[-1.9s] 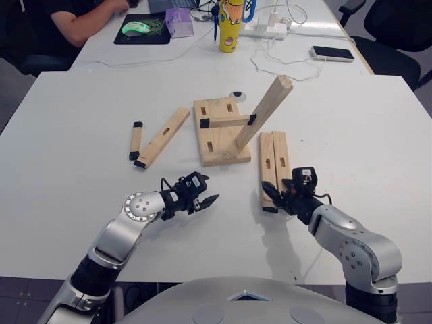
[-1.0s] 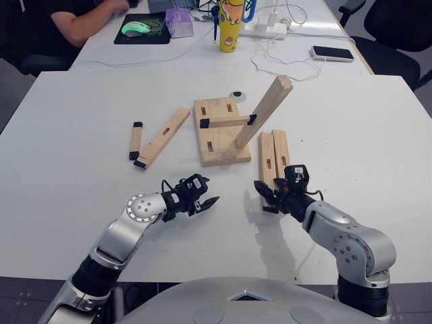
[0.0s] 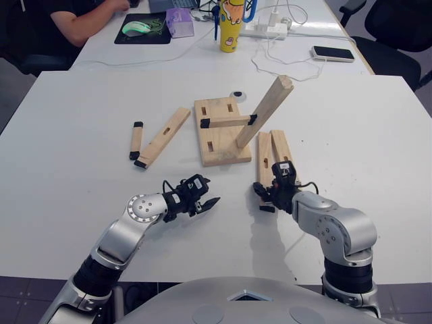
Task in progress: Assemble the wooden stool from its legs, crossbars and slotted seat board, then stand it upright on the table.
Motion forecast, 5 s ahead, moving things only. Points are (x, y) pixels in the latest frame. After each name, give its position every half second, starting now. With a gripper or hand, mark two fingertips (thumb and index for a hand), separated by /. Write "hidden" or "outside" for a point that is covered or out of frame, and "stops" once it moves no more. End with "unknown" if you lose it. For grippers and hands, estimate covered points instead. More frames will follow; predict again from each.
long wooden leg: (266, 171) (276, 154) (305, 91) (307, 51) (256, 104) (225, 140) (223, 151) (222, 157) (171, 142) (140, 119) (140, 101)
left gripper: (211, 180)/(221, 198) (208, 173)/(219, 192) (205, 158)/(220, 176) (202, 141)/(217, 154) (200, 125)/(211, 137) (197, 118)/(206, 129) (191, 123)/(204, 134) (189, 126)/(203, 136) (142, 119)/(158, 128) (114, 100)/(132, 110) (115, 80)/(133, 91)
right gripper: (254, 183)/(275, 181) (267, 165)/(285, 164) (295, 98)/(313, 101) (304, 57)/(321, 59) (270, 129)/(281, 118) (249, 175)/(256, 157) (249, 185)/(254, 165) (247, 190)/(251, 169) (241, 185)/(247, 166) (228, 175)/(242, 157) (216, 164)/(233, 148)

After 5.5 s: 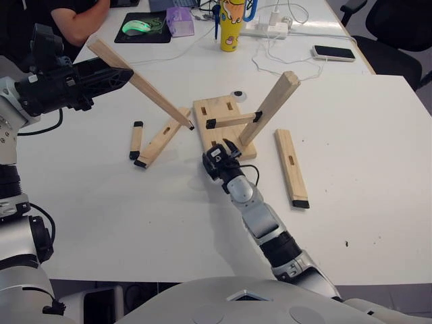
slotted wooden seat board: (223, 129) (223, 129) (223, 129) (224, 130) (229, 130) (234, 131) (238, 131) (238, 133) (240, 133) (247, 133) (253, 129)
long wooden leg: (270, 107) (271, 106) (271, 106) (273, 106) (277, 108) (281, 109) (284, 112) (282, 115) (284, 116) (293, 116) (301, 110)
black-tipped wooden crossbar: (234, 120) (236, 119) (236, 119) (236, 120) (241, 121) (245, 121) (248, 122) (248, 123) (250, 123) (258, 123) (265, 121)
long wooden leg: (139, 83) (157, 95) (182, 109) (190, 114) (198, 116) (206, 117) (212, 118) (213, 119) (218, 119) (226, 119) (232, 117)
black-tipped wooden crossbar: (136, 140) (136, 140) (136, 140) (136, 140) (138, 140) (141, 139) (143, 140) (143, 142) (144, 142) (145, 142) hidden
left gripper: (115, 59)/(134, 72) (136, 76)/(154, 89) (165, 90)/(182, 104) (177, 97)/(191, 110) (187, 98)/(200, 113) (197, 99)/(208, 115) (204, 99)/(215, 117) (206, 100)/(216, 116) (212, 100)/(222, 118) (222, 102)/(231, 120) (228, 103)/(238, 120)
right gripper: (205, 154)/(223, 139) (205, 148)/(225, 136) (229, 150)/(238, 146) (228, 151)/(232, 149) (228, 151)/(232, 149) (229, 151)/(232, 149) (228, 151)/(232, 150) (227, 154)/(230, 152) (226, 155)/(229, 153) (224, 158)/(227, 156) (226, 162)/(228, 161)

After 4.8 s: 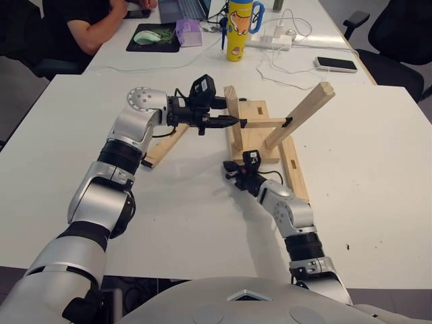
slotted wooden seat board: (252, 131) (256, 127) (247, 137) (239, 147) (239, 148) (241, 148) (242, 147) (241, 147) (241, 147) (242, 146) (244, 142)
long wooden leg: (300, 114) (302, 105) (297, 120) (292, 132) (291, 132) (292, 132) (291, 132) (290, 131) (289, 131) (290, 130) (293, 125)
black-tipped wooden crossbar: (265, 123) (264, 118) (257, 131) (252, 142) (252, 143) (254, 142) (254, 141) (252, 140) (252, 139) (253, 139) (256, 134)
long wooden leg: (234, 117) (231, 116) (221, 127) (216, 137) (217, 139) (220, 137) (220, 135) (218, 134) (218, 134) (219, 133) (222, 128)
left gripper: (230, 103)/(240, 121) (224, 103)/(235, 120) (215, 113)/(226, 131) (210, 124)/(222, 143) (211, 126)/(224, 144) (215, 124)/(226, 141) (202, 122)/(212, 141) (179, 121)/(189, 142) outside outside (256, 61)/(259, 63)
right gripper: (223, 163)/(226, 161) (229, 162)/(231, 160) (239, 165)/(241, 162) (246, 169)/(248, 167) (244, 171)/(246, 169) (239, 171)/(242, 169) (234, 170)/(237, 168) (231, 168)/(234, 166) (231, 166)/(233, 164) (232, 166)/(234, 164) (240, 163)/(243, 161)
human hand: (115, 1)/(121, 1) outside outside outside outside outside (103, 3)/(110, 1) (100, 3)/(107, 2) (101, 3)/(107, 2) outside (105, 3)/(112, 1)

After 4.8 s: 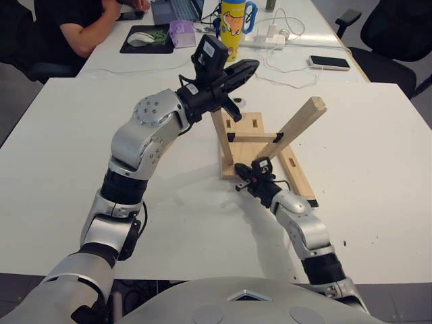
slotted wooden seat board: (244, 145) (245, 136) (238, 135) (235, 132) (234, 128) (231, 128) (231, 128) (231, 128) (231, 129) (230, 129) (227, 128)
long wooden leg: (292, 130) (296, 118) (289, 116) (283, 112) (277, 111) (271, 113) (271, 113) (270, 113) (271, 113) (272, 111) (267, 111)
black-tipped wooden crossbar: (254, 138) (258, 128) (253, 127) (247, 122) (241, 119) (235, 118) (235, 118) (235, 118) (236, 119) (236, 119) (231, 119)
long wooden leg: (221, 132) (224, 123) (219, 122) (213, 118) (207, 112) (201, 108) (201, 108) (201, 108) (203, 109) (202, 111) (197, 110)
left gripper: (256, 61)/(259, 63) outside (196, 31)/(201, 32) (134, 19)/(139, 18) (150, 58)/(154, 56) (162, 81)/(167, 80) (157, 78)/(162, 77) (171, 68)/(175, 67) (161, 68)/(166, 67) (138, 76)/(142, 76) (166, 124)/(170, 125)
right gripper: (234, 165)/(237, 163) (248, 159)/(251, 157) (244, 160)/(247, 158) (234, 162)/(236, 160) (223, 161)/(226, 159) (243, 141)/(246, 140) (328, 79)/(332, 79) (322, 59)/(326, 58) (307, 70)/(311, 69) (300, 92)/(305, 91) (270, 115)/(274, 112)

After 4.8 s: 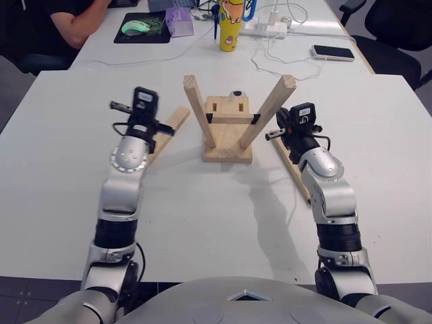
slotted wooden seat board: (227, 128) (225, 128) (216, 133) (218, 139) (222, 144) (225, 149) (221, 151) (223, 156) (228, 153) stops
long wooden leg: (269, 111) (264, 112) (236, 121) (218, 127) (204, 131) (188, 131) (173, 116) (180, 101) (192, 92) (201, 88) (204, 87)
black-tipped wooden crossbar: (233, 119) (228, 119) (203, 122) (195, 119) (193, 114) (191, 110) (193, 107) (210, 100) (222, 95) (232, 97) (235, 97)
long wooden leg: (199, 110) (194, 109) (171, 106) (173, 101) (181, 96) (190, 90) (206, 83) (235, 83) (250, 83) (263, 89) (266, 90)
left gripper: (146, 100)/(151, 100) (195, 161)/(198, 163) (199, 163)/(201, 166) (195, 164)/(197, 167) (192, 169)/(194, 172) (190, 169)/(192, 172) (191, 154)/(193, 156) (190, 143)/(193, 146) (197, 136)/(199, 139) (201, 137)/(202, 140) (182, 132)/(186, 135)
right gripper: (277, 111)/(281, 108) (259, 121)/(262, 118) (228, 129)/(230, 126) (229, 130)/(231, 127) (240, 129)/(241, 126) (249, 130)/(250, 127) (250, 142)/(250, 139) (249, 159)/(250, 157) (257, 162)/(258, 159) (253, 162)/(254, 160) (258, 150)/(259, 148)

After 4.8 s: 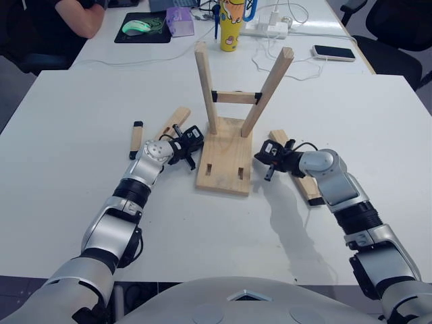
long wooden leg: (267, 91) (263, 87) (260, 84) stops
black-tipped wooden crossbar: (136, 140) (136, 140) (136, 140) (136, 140) (136, 140) (138, 140) (128, 129) (152, 111) (201, 117) (216, 122) (221, 127)
left gripper: (202, 140)/(203, 143) (152, 121)/(160, 123) (107, 118)/(125, 118) (112, 135)/(132, 134) (123, 137)/(141, 137) (129, 139)/(143, 139) (121, 133)/(132, 133) (143, 113)/(157, 119) (193, 116)/(205, 126) (208, 122)/(221, 131) (214, 125)/(226, 134)
right gripper: (254, 157)/(255, 155) (262, 141)/(264, 139) (269, 125)/(272, 123) (265, 116)/(274, 111) (253, 120)/(267, 114) (250, 121)/(266, 114) (250, 126)/(264, 120) (234, 128)/(244, 127) (227, 103)/(235, 107) (231, 93)/(238, 96) (235, 97)/(241, 95)

